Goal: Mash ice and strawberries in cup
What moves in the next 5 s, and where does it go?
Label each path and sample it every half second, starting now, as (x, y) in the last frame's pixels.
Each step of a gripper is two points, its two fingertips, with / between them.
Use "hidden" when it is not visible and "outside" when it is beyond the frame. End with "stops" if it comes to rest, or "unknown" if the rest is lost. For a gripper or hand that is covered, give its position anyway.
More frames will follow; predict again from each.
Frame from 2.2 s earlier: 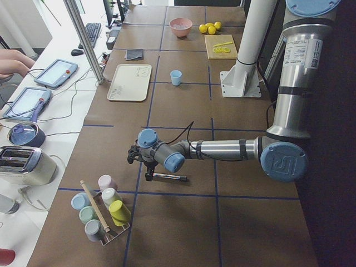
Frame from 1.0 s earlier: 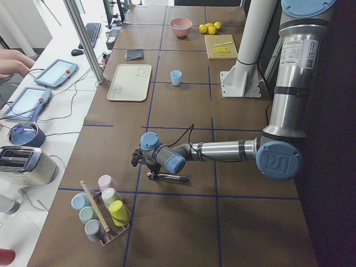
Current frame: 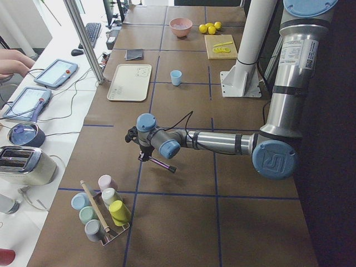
steel muddler with black tip: (158, 162) (144, 128) (147, 97) (157, 80) (167, 66) (175, 56) (174, 59) (175, 62) (176, 65) (174, 64) (172, 60)
robot's left gripper: (146, 158)/(149, 154) (134, 121)/(138, 118) (141, 85)/(145, 83) (154, 68)/(158, 67) (166, 50)/(170, 50) (173, 48)/(177, 47) (171, 51)/(175, 50) (172, 55)/(176, 54) (173, 58)/(177, 57) (172, 56)/(176, 55) (166, 48)/(170, 47)

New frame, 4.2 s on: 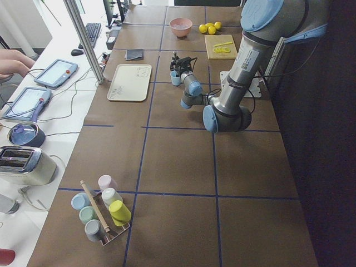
steel muddler with black tip: (176, 66) (173, 62) (171, 59) (168, 55) (164, 68) (160, 83) (157, 100) (161, 127) (166, 154) (170, 174) (174, 178)
robot's left gripper: (173, 58)/(177, 57) (169, 53)/(173, 52) (165, 45)/(169, 44) (163, 46)/(167, 45) (162, 56)/(165, 55) (157, 69)/(161, 68) (147, 96)/(151, 94) (142, 140)/(144, 136) (154, 171)/(154, 166) (158, 180)/(159, 175) (165, 182)/(166, 177)

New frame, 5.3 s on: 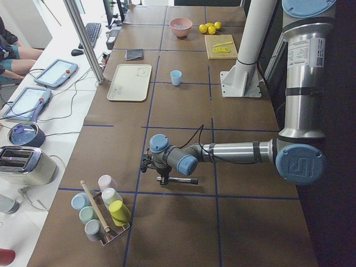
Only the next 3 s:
robot's left gripper: (167, 183)/(168, 178) (166, 185)/(168, 173) (160, 179)/(164, 163) (156, 197)/(162, 178) (160, 205)/(165, 183) stops

